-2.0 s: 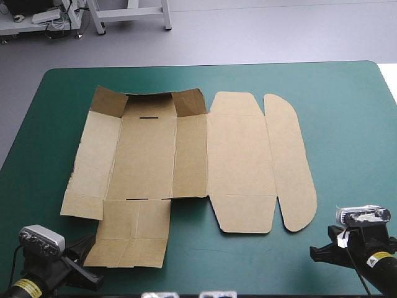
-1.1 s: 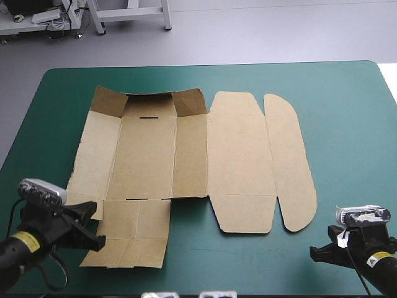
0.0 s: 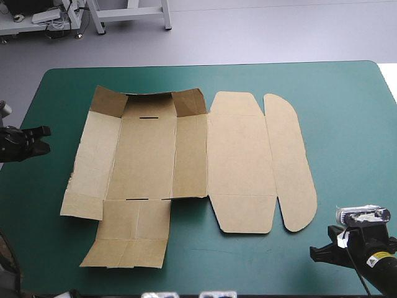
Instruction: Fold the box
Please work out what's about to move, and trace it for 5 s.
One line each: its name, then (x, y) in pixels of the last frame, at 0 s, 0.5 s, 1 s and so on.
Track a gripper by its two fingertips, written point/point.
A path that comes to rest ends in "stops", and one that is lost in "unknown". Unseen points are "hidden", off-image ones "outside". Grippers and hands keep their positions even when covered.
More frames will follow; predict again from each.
brown cardboard box: (188, 169) (188, 169) (188, 169) (188, 169) (189, 169) (191, 169) (193, 167) (213, 172) (224, 187) (230, 203) (232, 207)
left gripper: (49, 146)/(50, 150) (60, 154)/(54, 161) (71, 157)/(55, 167) (94, 161)/(71, 173) (113, 165)/(92, 174) (106, 166)/(102, 168) (110, 147)/(107, 148) (141, 116)/(139, 114) (173, 115)/(171, 113) (198, 132)/(197, 128) (206, 138)/(205, 134)

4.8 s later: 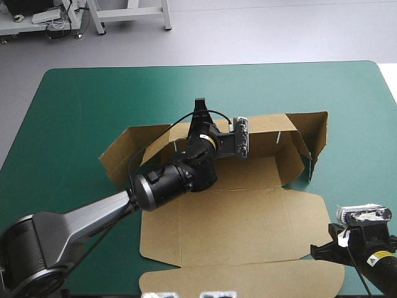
left gripper: (205, 138)/(204, 134) (208, 137)/(208, 133) (210, 137)/(209, 133) (210, 137)/(210, 133) (210, 137)/(209, 133) (210, 137)/(209, 133) (209, 137)/(208, 133) (209, 137)/(208, 133) (208, 136)/(206, 132) (206, 132)/(204, 128) (202, 126)/(200, 123)
right gripper: (329, 229)/(332, 225) (329, 229)/(331, 225) (346, 181)/(348, 177) (331, 128)/(332, 124) (317, 102)/(317, 98) (317, 116)/(318, 112) (320, 122)/(320, 119) (319, 134)/(320, 130) (321, 138)/(321, 134) (322, 138)/(323, 135) (325, 135)/(326, 132)

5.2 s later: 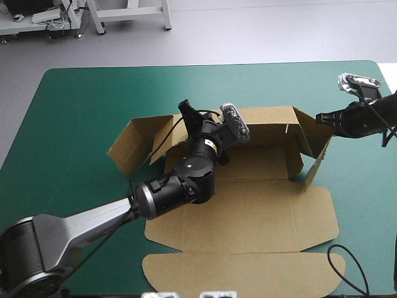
left gripper: (200, 124)/(198, 120) (204, 127)/(202, 123) (209, 126)/(208, 122) (211, 125)/(211, 121) (213, 124)/(212, 120) (213, 124)/(212, 120) (213, 125)/(212, 120) (213, 125)/(213, 120) (213, 125)/(213, 119) (221, 145)/(221, 116) (251, 155)/(250, 132)
right gripper: (327, 133)/(328, 129) (318, 128)/(318, 124) (317, 136)/(318, 133) (306, 154)/(306, 151) (293, 167)/(293, 163) (293, 173)/(292, 168) (292, 165)/(291, 161) (290, 158)/(290, 154) (289, 151)/(288, 147) stops

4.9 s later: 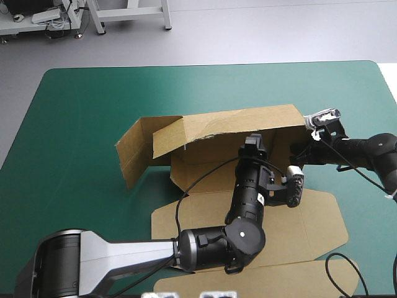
brown cardboard box: (236, 204) (236, 204) (230, 203) (219, 200) (216, 197) (214, 193) (213, 192) (213, 192) (214, 192) (218, 194) (226, 180)
left gripper: (254, 160)/(256, 135) (238, 122)/(216, 110) (149, 96)/(128, 77) (78, 99)/(74, 85) (71, 112)/(68, 101) (63, 125)/(62, 117) (62, 128)/(62, 122) (63, 129)/(63, 123) (63, 128)/(63, 124) (61, 123)/(61, 120) (54, 117)/(54, 114)
right gripper: (291, 150)/(290, 146) (291, 150)/(290, 145) (286, 147)/(286, 142) (276, 137)/(277, 132) (274, 118)/(279, 115) (273, 99)/(281, 97) (279, 107)/(290, 107) (275, 127)/(293, 126) (265, 136)/(282, 135) (264, 135)/(275, 134) (274, 119)/(279, 119)

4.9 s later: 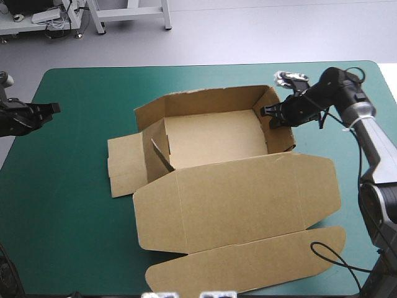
brown cardboard box: (228, 188) (219, 133) (210, 127) (208, 127) (204, 129) (196, 140) (192, 146) (187, 152) (183, 160) (181, 167) (179, 175)
left gripper: (52, 119)/(52, 115) (66, 107)/(65, 104) (77, 95)/(77, 91) (99, 89)/(99, 85) (118, 84)/(117, 80) (121, 86)/(121, 82) (130, 94)/(129, 89) (134, 106)/(134, 101) (130, 116)/(130, 112) (122, 123)/(124, 120) (114, 131)/(118, 128)
right gripper: (270, 126)/(275, 125) (292, 80)/(297, 82) (292, 71)/(297, 73) (280, 68)/(284, 71) (266, 67)/(271, 70) (249, 71)/(254, 74) (240, 74)/(245, 76) (231, 79)/(236, 81) (225, 88)/(230, 90) (224, 99)/(229, 100) (222, 109)/(228, 109)

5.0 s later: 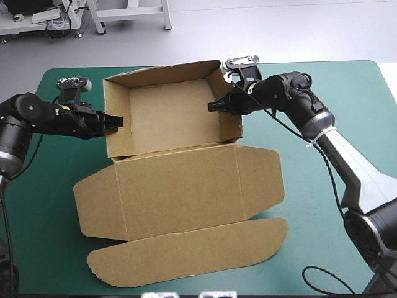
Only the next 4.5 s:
brown cardboard box: (179, 176) (185, 187) (192, 198) (197, 207) (198, 206) (200, 206) (200, 206) (200, 206) (203, 206) (221, 201)
left gripper: (114, 132)/(118, 129) (126, 136)/(131, 134) (138, 141)/(144, 139) (147, 142)/(155, 140) (143, 128)/(157, 127) (139, 115)/(158, 115) (128, 116)/(141, 114) (115, 122)/(119, 117) (106, 153)/(106, 148) (98, 189)/(98, 184)
right gripper: (222, 110)/(228, 110) (230, 123)/(236, 122) (238, 135)/(244, 135) (244, 143)/(251, 142) (243, 130)/(256, 129) (242, 117)/(260, 116) (243, 122)/(262, 121) (245, 133)/(263, 131) (246, 145)/(261, 143) (259, 140)/(269, 138)

